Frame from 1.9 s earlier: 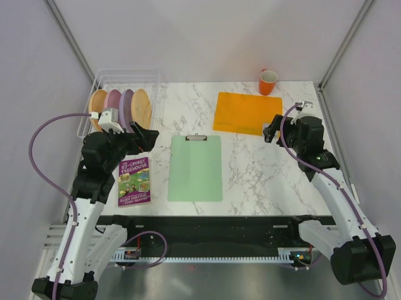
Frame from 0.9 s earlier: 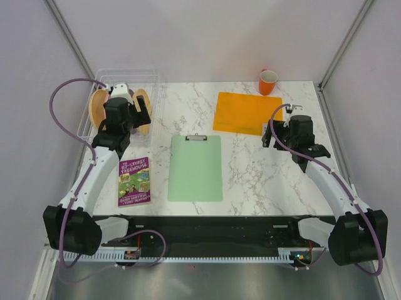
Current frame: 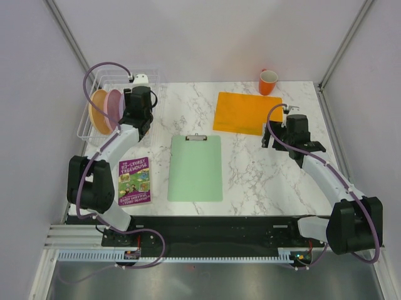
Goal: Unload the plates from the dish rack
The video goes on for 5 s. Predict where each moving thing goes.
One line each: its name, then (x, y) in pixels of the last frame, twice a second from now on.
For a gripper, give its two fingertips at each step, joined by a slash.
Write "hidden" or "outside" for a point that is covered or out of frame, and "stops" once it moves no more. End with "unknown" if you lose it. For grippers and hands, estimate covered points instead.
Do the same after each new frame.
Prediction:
yellow plate: hidden hidden hidden (148, 89) (175, 100) (209, 133) (217, 135) (241, 139) (252, 153) (252, 163) (252, 164)
robot's left gripper: (131, 103)/(142, 102) (132, 104)/(137, 104) (133, 104)/(133, 104) (134, 90)/(134, 90) (144, 92)/(144, 92) (185, 128)/(185, 128) (191, 129)/(191, 129) (166, 137)/(186, 135) (148, 138)/(169, 135) (141, 137)/(164, 134) (121, 117)/(144, 115)
robot's right gripper: (263, 140)/(284, 142) (264, 140)/(284, 143) (264, 140)/(285, 143) (264, 140)/(285, 143) (259, 130)/(278, 131) (239, 128)/(253, 128) (238, 135)/(239, 135) (272, 137)/(272, 137) (273, 157)/(273, 157) (267, 162)/(278, 166) (282, 128)/(301, 133)

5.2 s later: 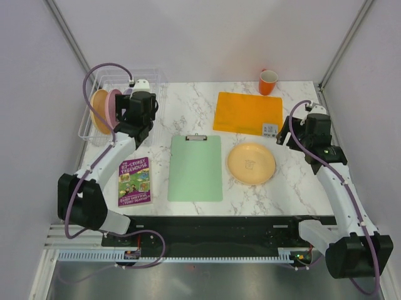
purple plate: (130, 111) (130, 111) (129, 111) (128, 110) (123, 104) (134, 97) (172, 109) (198, 134) (203, 141) (229, 136) (248, 151)
robot's left gripper: (120, 110)/(142, 109) (116, 109)/(133, 108) (122, 110)/(122, 110) (118, 109)/(118, 109) (111, 103)/(111, 103) (112, 96)/(112, 96) (157, 117)/(157, 117) (176, 137)/(176, 137) (177, 140)/(177, 140) (158, 141)/(178, 138) (145, 140)/(166, 136)
robot's right gripper: (278, 136)/(297, 140) (276, 138)/(295, 143) (274, 139)/(293, 143) (273, 140)/(291, 145) (272, 141)/(290, 145) (269, 141)/(286, 145) (239, 138)/(252, 139) (223, 140)/(235, 139) (228, 143)/(228, 143) (252, 139)/(252, 139) (270, 161)/(270, 161)

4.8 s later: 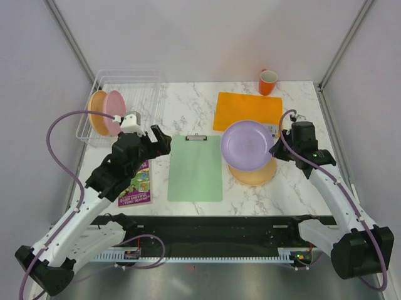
purple plate: (247, 146) (248, 158) (251, 163) stops
pink plate: (115, 112) (115, 112) (115, 112) (115, 112) (115, 112) (115, 112) (115, 112) (115, 112) (114, 111) (109, 97) (132, 92)
robot's left gripper: (148, 141)/(169, 137) (141, 141)/(163, 137) (135, 142)/(158, 138) (128, 141)/(151, 137) (98, 121)/(122, 115) (90, 107)/(113, 102) (93, 113)/(114, 110) (99, 114)/(110, 112) (101, 115)/(101, 115) (97, 102)/(97, 102) (108, 98)/(108, 98)
robot's right gripper: (271, 150)/(271, 150) (271, 165)/(271, 165) (274, 168)/(274, 168) (267, 165)/(282, 170) (268, 147)/(285, 151) (263, 150)/(280, 153) (263, 151)/(278, 154) (262, 153)/(277, 156) (262, 153)/(276, 156) (261, 152)/(276, 156) (265, 146)/(280, 149)

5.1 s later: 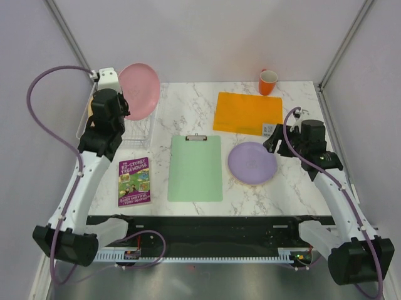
pink plate: (138, 91) (184, 122) (200, 132) (205, 135) (210, 140) (217, 142) (253, 146) (252, 158) (252, 162) stops
robot's left gripper: (116, 99)/(116, 99) (165, 131)/(165, 131) (179, 137)/(179, 137) (183, 140)/(183, 140) (187, 143)/(187, 143) (180, 147)/(195, 145) (150, 145)/(170, 142) (133, 144)/(156, 140) (129, 143)/(152, 139) (114, 133)/(139, 129) (83, 116)/(105, 109)
robot's right gripper: (264, 143)/(279, 146) (250, 137)/(262, 139) (230, 145)/(242, 145) (226, 146)/(239, 146) (227, 145)/(237, 145) (236, 144)/(236, 144) (272, 151)/(272, 151) (269, 163)/(270, 163) (260, 161)/(275, 167) (273, 152)/(292, 158) (271, 150)/(289, 156)

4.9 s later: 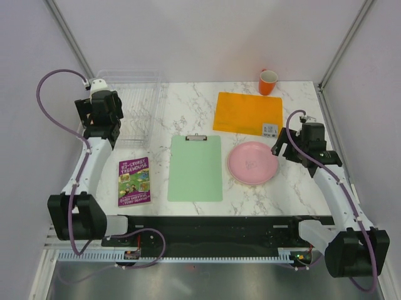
yellow plate: hidden (101, 113) (105, 111) (104, 110) (95, 103) (128, 101) (183, 133) (197, 139) (202, 145) (207, 148) (222, 145)
robot's left gripper: (86, 116)/(109, 110) (80, 114)/(101, 107) (90, 115)/(90, 115) (86, 116)/(86, 116) (84, 108)/(84, 108) (101, 107)/(101, 107) (164, 143)/(164, 143) (177, 148)/(177, 148) (179, 152)/(179, 152) (185, 153)/(185, 153) (180, 156)/(193, 153)
robot's right gripper: (273, 149)/(292, 155) (265, 153)/(282, 158) (262, 153)/(279, 158) (263, 152)/(279, 157) (263, 152)/(280, 157) (262, 146)/(278, 150) (244, 144)/(257, 144) (229, 147)/(243, 147) (229, 145)/(244, 144) (227, 146)/(240, 145) (235, 147)/(235, 147)

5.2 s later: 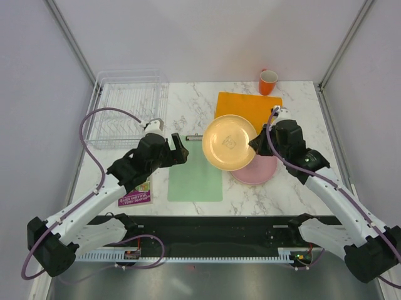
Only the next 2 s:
yellow plate: (230, 142) (253, 151) (253, 160) stops
robot's left gripper: (167, 155)/(187, 152) (150, 156)/(171, 154) (144, 155)/(166, 153) (141, 154)/(164, 152) (140, 145)/(164, 147)
robot's right gripper: (252, 143)/(252, 143) (274, 157)/(274, 157) (270, 162)/(275, 164) (267, 155)/(287, 160) (276, 144)/(298, 148)

